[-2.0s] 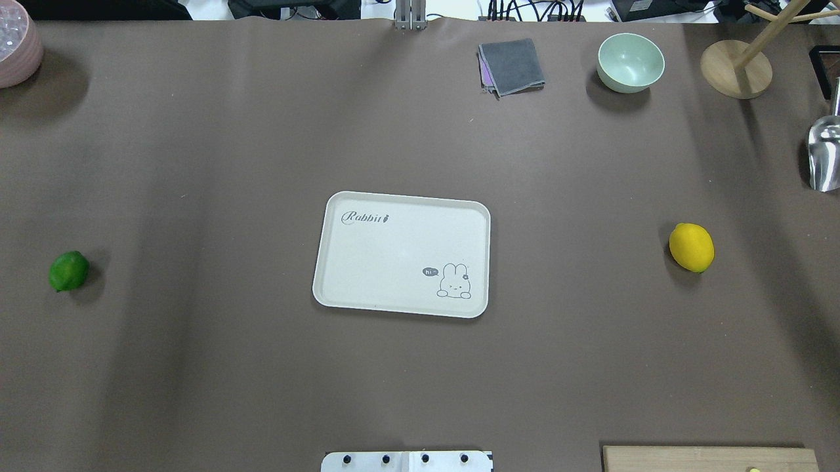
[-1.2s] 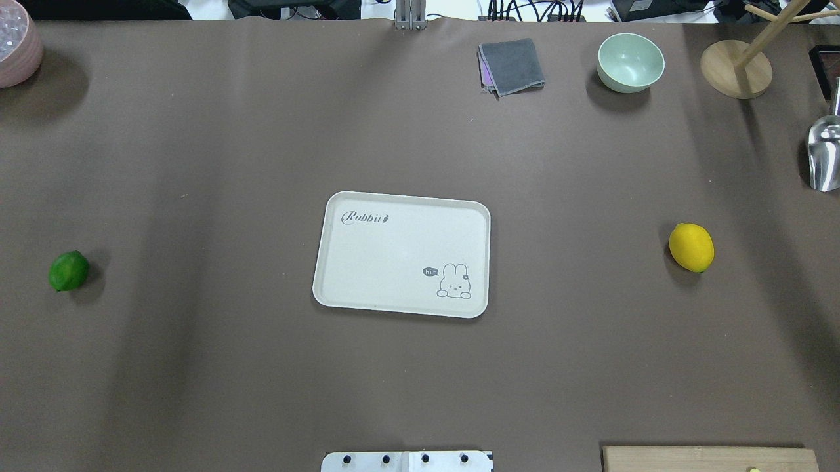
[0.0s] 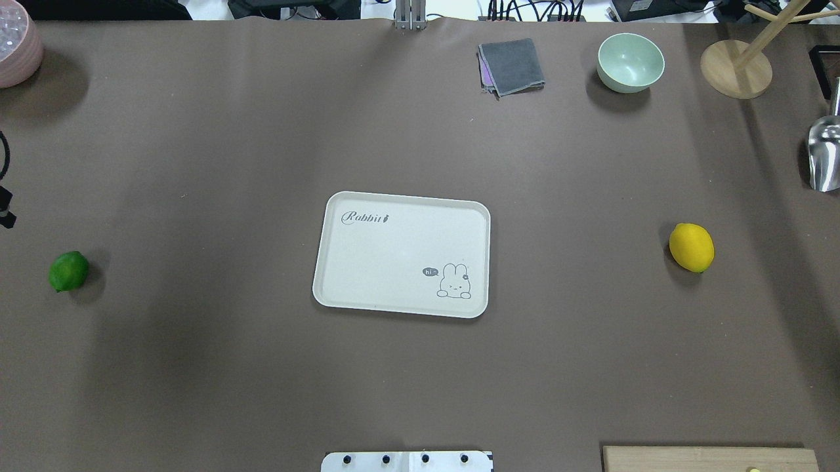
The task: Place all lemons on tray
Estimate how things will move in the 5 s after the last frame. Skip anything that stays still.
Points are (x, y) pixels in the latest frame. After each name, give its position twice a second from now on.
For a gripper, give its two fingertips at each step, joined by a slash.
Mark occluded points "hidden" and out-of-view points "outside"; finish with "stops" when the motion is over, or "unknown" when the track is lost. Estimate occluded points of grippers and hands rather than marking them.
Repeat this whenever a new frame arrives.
green lime: (70, 271) (70, 271) (70, 271) (70, 271) (70, 271) (70, 271) (81, 269) (130, 231) (207, 216) (287, 223) (329, 252)
yellow lemon: (692, 246) (692, 246) (692, 246) (692, 246) (692, 246) (692, 246) (692, 246) (692, 246) (678, 230) (656, 203) (528, 214)
robot's left gripper: outside/(18, 231) (21, 247)/(74, 242) (26, 249)/(76, 245) (36, 262)/(85, 258) (44, 280)/(89, 274) (59, 282)/(87, 279) (67, 284)/(94, 280) (116, 243)/(145, 238) (199, 202)/(230, 195) (277, 233)/(307, 225) (321, 261)/(347, 251)
robot's right gripper: outside outside outside (829, 179)/outside (717, 208)/(767, 215) (683, 244)/(733, 247) (679, 253)/(728, 255) (672, 256)/(720, 257) (676, 254)/(708, 253) (637, 217)/(668, 219) (509, 228)/(541, 230)

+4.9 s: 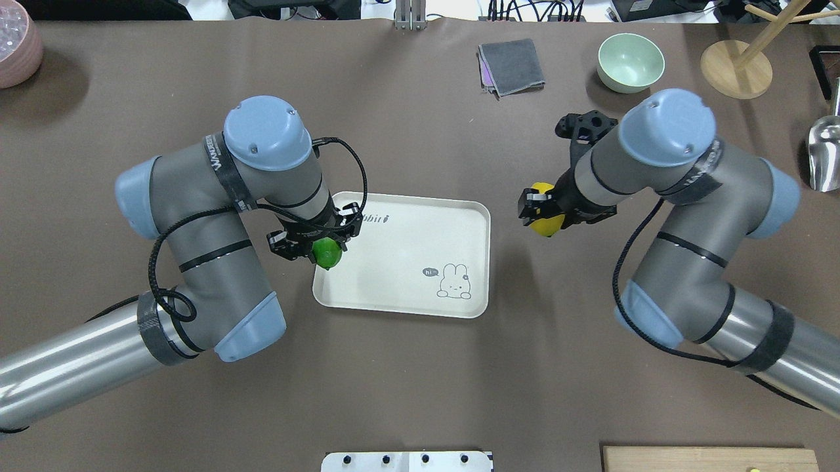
green lime: (327, 250) (340, 260) stops
yellow lemon: (543, 210) (458, 231) (445, 243) stops
robot's left gripper: (315, 257)/(342, 248) (331, 270)/(356, 259) (306, 260)/(352, 241) (206, 230)/(256, 213) (15, 232)/(70, 229) outside outside outside outside stops
robot's right gripper: (530, 221)/(563, 224) (440, 242)/(472, 245) (429, 258)/(460, 260) (454, 216)/(503, 223) (605, 153)/(655, 157) (766, 167)/(819, 164) outside outside outside outside outside

